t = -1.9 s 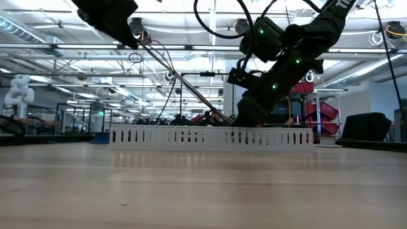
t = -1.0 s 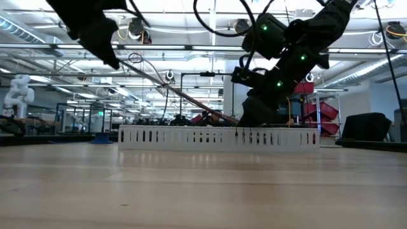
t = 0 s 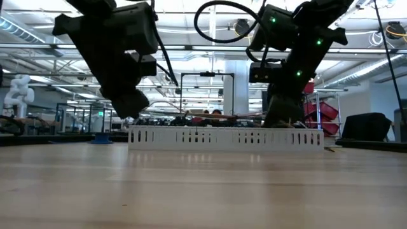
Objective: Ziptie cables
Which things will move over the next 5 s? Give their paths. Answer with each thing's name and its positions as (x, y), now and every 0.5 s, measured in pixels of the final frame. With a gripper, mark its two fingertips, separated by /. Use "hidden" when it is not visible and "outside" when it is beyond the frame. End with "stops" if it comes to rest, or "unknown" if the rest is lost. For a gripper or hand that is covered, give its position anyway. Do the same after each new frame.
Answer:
zip-tied cable bundle: (229, 117) (233, 132) (235, 139) (237, 141) (238, 141) stops
robot's left gripper: (135, 116)/(135, 116) (132, 129)/(133, 131) (124, 128)/(126, 133) (136, 80)/(141, 84) (136, 81)/(142, 85) (143, 111)/(145, 115) (153, 86)/(158, 89) (189, 94)/(191, 94) (187, 113)/(187, 112) (193, 125)/(194, 125) (192, 122)/(194, 124)
robot's right gripper: (268, 126)/(268, 126) (275, 133)/(275, 132) (272, 124)/(273, 115) (272, 97)/(275, 93) (260, 93)/(266, 91) (265, 94)/(265, 93) (253, 85)/(253, 84) (228, 86)/(228, 86) (225, 100)/(225, 100) stops

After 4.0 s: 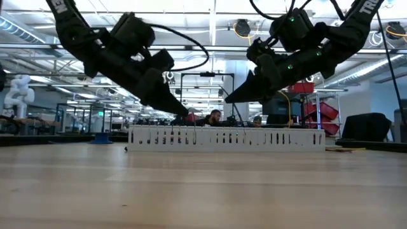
robot's left gripper: (187, 113)/(187, 112) (193, 125)/(194, 125) (192, 122)/(194, 124) (191, 124)/(191, 127) (194, 131)/(194, 133) (194, 140)/(194, 140) (193, 141)/(193, 141) (191, 144)/(191, 144) stops
robot's right gripper: (225, 100)/(225, 100) (225, 101)/(225, 101) (225, 101)/(225, 101) (225, 101)/(225, 101) (224, 97)/(224, 97) (223, 97)/(223, 97) (207, 94)/(207, 94) (191, 119)/(191, 119) (200, 128)/(200, 128) (196, 124)/(196, 124) (201, 117)/(201, 117)

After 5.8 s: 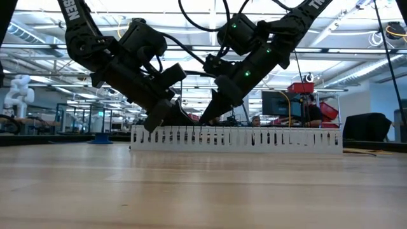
grey slotted cable duct: (237, 139) (236, 139) (236, 139) (236, 139) (236, 139) (247, 140) (255, 141) (255, 141) (256, 141) (259, 141) (263, 141)
zip-tied cable bundle: (251, 143) (251, 143) (251, 143) (252, 143) (252, 143) (263, 144) (271, 145) (271, 145) (272, 145) (275, 145) (278, 145)
robot's left gripper: (190, 151)/(190, 151) (191, 151)/(191, 151) (189, 153)/(189, 153) (189, 153)/(189, 153) (190, 153)/(190, 153) (190, 154)/(190, 154) (191, 155)/(191, 155) (191, 155)/(191, 155) (191, 155)/(191, 155) (194, 152)/(194, 152) (202, 154)/(202, 154)
robot's right gripper: (200, 121)/(200, 121) (199, 121)/(199, 121) (198, 132)/(198, 132) (201, 128)/(201, 128) (200, 126)/(200, 126) (199, 120)/(199, 120) (211, 111)/(211, 111) (214, 114)/(214, 114) (210, 131)/(210, 131) (206, 126)/(206, 126) (210, 124)/(210, 124)

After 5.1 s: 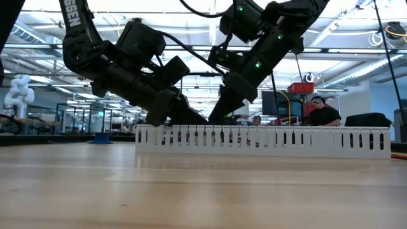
grey slotted cable duct: (263, 141) (268, 141) (273, 141) (271, 141) (269, 141) stops
zip-tied cable bundle: (279, 145) (284, 145) (289, 146) (286, 146) (284, 146) stops
robot's left gripper: (202, 154)/(202, 154) (202, 154)/(202, 154) (203, 154)/(203, 154) (203, 154)/(203, 154) (203, 154)/(203, 154) (202, 153)/(202, 153) (205, 148)/(205, 149) (209, 140)/(209, 141) (209, 140)/(209, 140) (213, 133)/(213, 133) (215, 128)/(216, 128)
robot's right gripper: (209, 119)/(209, 119) (211, 117)/(211, 117) (210, 117)/(210, 117) (218, 122)/(218, 122) (216, 132)/(216, 132) (218, 138)/(218, 138) (221, 139)/(221, 139) (225, 119)/(225, 119) (226, 121)/(226, 121) (223, 146)/(223, 146) (225, 131)/(225, 131)

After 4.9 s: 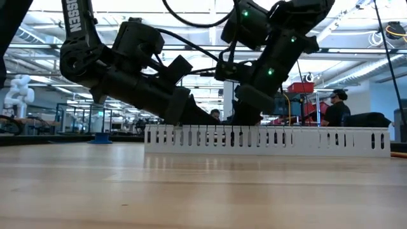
robot's left gripper: (216, 127)/(216, 127) (215, 128)/(216, 128) (215, 128)/(215, 129) (215, 128)/(215, 129) (215, 129)/(215, 129) (215, 128)/(215, 129) (220, 123)/(221, 123) (224, 100)/(224, 100) (220, 114)/(220, 114) (231, 136)/(232, 136) (229, 141)/(229, 141)
robot's right gripper: (227, 139)/(227, 139) (220, 113)/(220, 113) (217, 132)/(217, 132) (222, 115)/(222, 115) (224, 133)/(224, 133) (226, 128)/(226, 128) (226, 127)/(226, 127) (229, 132)/(229, 132) (228, 133)/(228, 133) (230, 134)/(230, 134) (232, 129)/(232, 129)

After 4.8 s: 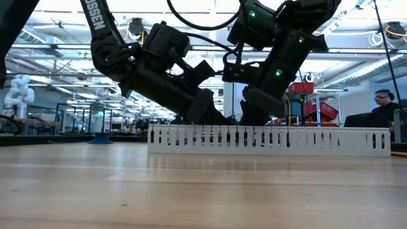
robot's left gripper: (228, 141)/(229, 141) (229, 141)/(230, 141) (229, 141)/(229, 142) (230, 113)/(230, 114) (245, 89)/(247, 90) (276, 112)/(283, 113) (278, 126)/(285, 127) (267, 146)/(270, 149) (280, 121)/(283, 123) (286, 115)/(290, 116) (282, 132)/(286, 135)
robot's right gripper: (236, 140)/(236, 140) (226, 128)/(226, 128) (226, 142)/(226, 142) (243, 87)/(243, 87) (299, 102)/(299, 102) (320, 89)/(321, 88) (318, 85)/(319, 85) stops

